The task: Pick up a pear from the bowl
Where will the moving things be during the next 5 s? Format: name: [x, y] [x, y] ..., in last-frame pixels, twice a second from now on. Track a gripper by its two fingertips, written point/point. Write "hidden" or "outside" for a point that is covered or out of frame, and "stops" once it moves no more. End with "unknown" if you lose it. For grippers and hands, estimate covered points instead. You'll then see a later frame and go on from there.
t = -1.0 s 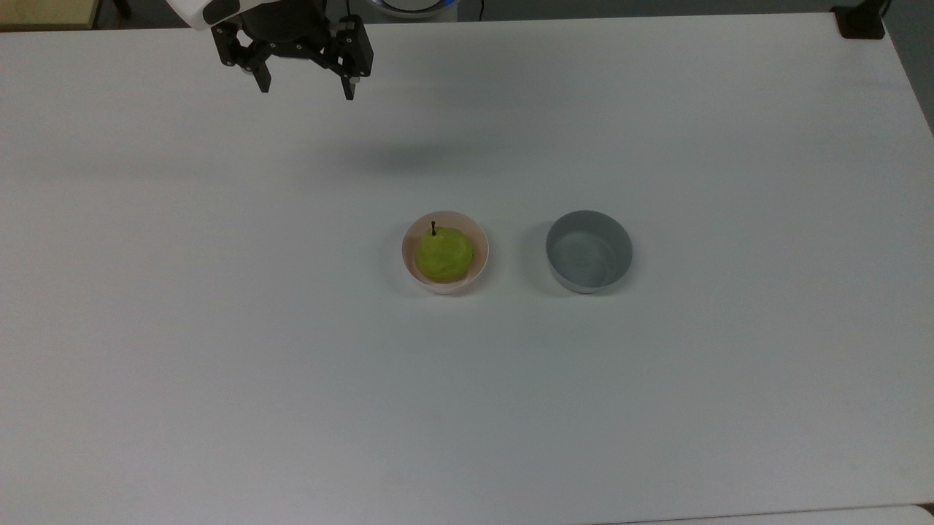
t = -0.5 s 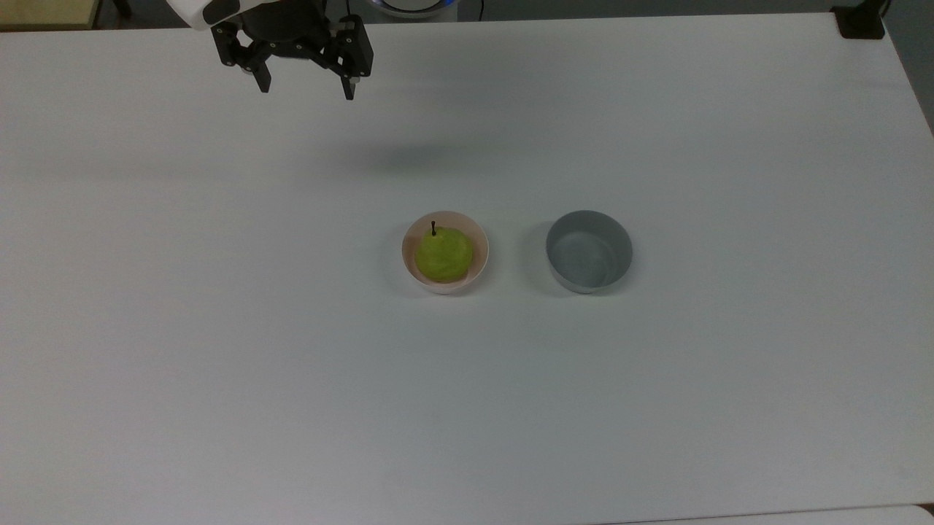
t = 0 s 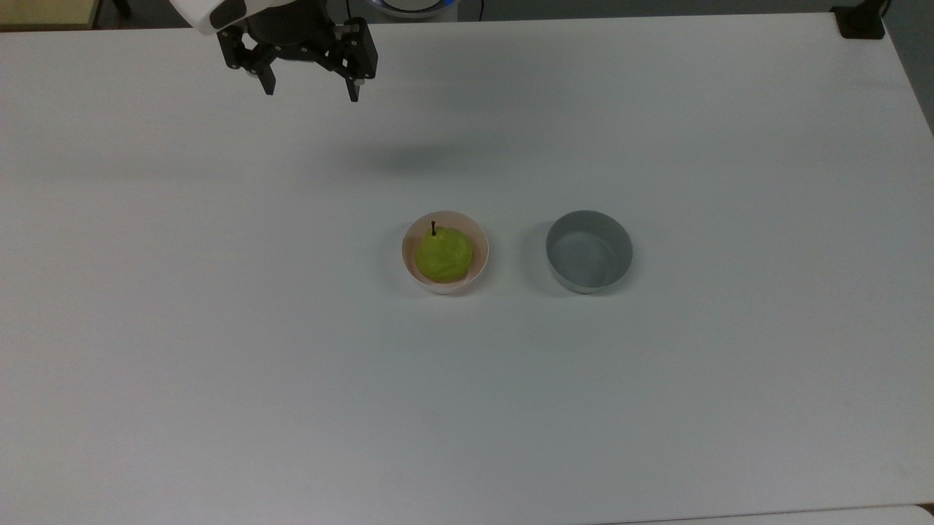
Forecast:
green pear: [445, 254] [445, 254] [445, 254] [445, 254] [449, 257] [451, 259] [447, 260] [444, 249] [402, 230] [307, 219] [279, 222]
black two-finger gripper: [270, 95]/[355, 101] [350, 138]/[433, 135] [391, 195]/[470, 189] [409, 231]/[482, 224] [424, 253]/[489, 244] [423, 257]/[483, 249] [420, 258]/[476, 252] [415, 249]/[472, 243] [371, 228]/[432, 226] [274, 215]/[338, 218] [246, 218]/[308, 222]

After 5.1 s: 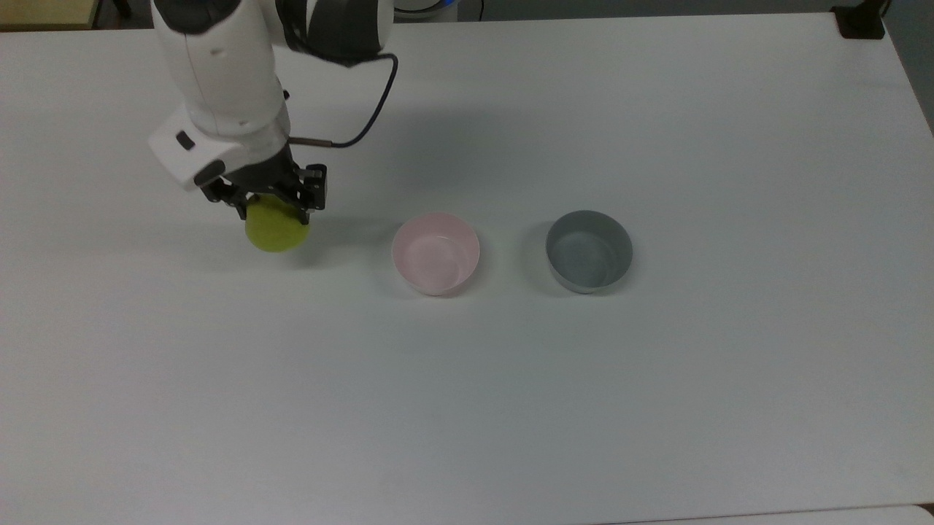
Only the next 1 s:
green pear: [276, 223] [290, 249] [289, 248]
black two-finger gripper: [244, 219]/[305, 223] [256, 244]/[316, 247] [237, 233]/[314, 238]

